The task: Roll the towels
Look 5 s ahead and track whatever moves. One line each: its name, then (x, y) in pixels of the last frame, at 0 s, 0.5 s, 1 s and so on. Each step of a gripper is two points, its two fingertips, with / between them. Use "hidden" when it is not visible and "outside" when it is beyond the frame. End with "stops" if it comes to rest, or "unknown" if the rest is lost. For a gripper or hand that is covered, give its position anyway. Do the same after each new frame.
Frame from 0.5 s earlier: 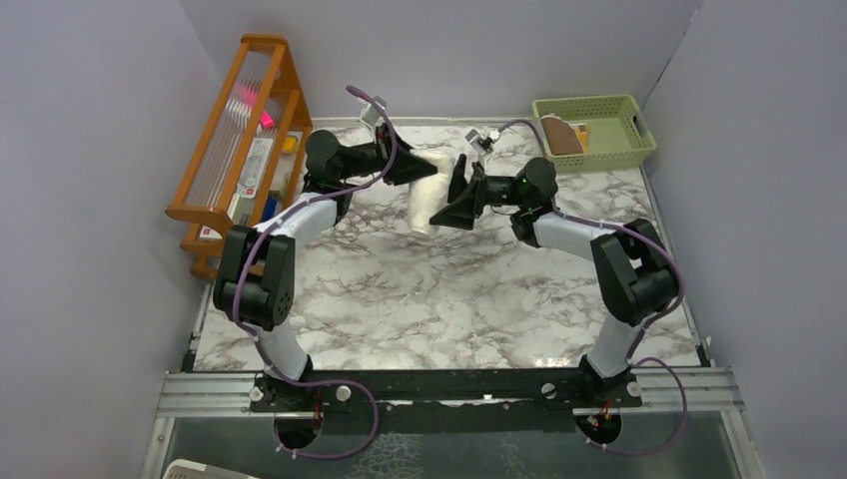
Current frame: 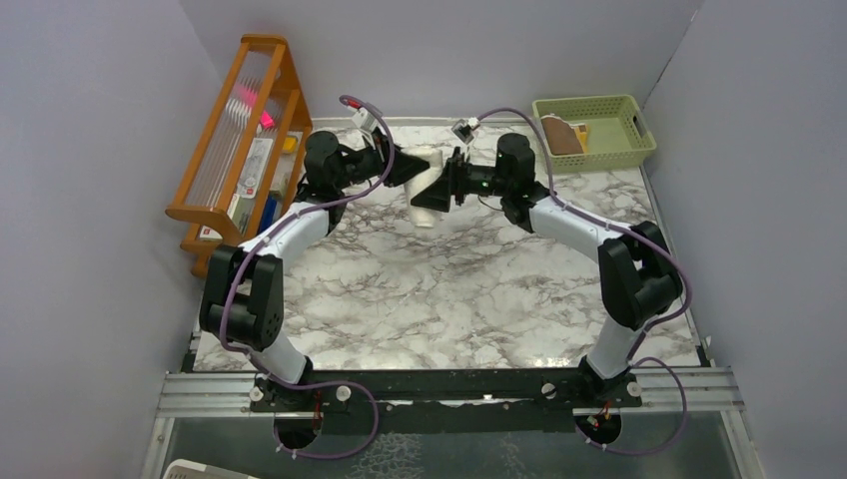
rolled white towel: (425, 189) (435, 172) (445, 155) (503, 131) (590, 108) (592, 127) stops
robot's left gripper: (423, 157)/(427, 161) (412, 159)/(418, 162) (388, 149)/(406, 154) (339, 129)/(368, 130) (342, 150)/(371, 151) (346, 154)/(374, 155) (346, 156)/(374, 156) (346, 157)/(375, 157) (346, 158)/(375, 158) (346, 158)/(375, 158) (336, 150)/(368, 153)
robot's right gripper: (411, 202)/(418, 191) (407, 198)/(414, 193) (411, 187)/(417, 183) (525, 104)/(534, 103) (587, 113)/(599, 112) (587, 139)/(600, 137) (577, 140)/(599, 136) (570, 131)/(593, 128) (565, 122)/(588, 120) (564, 113)/(590, 111) (483, 145)/(511, 136)

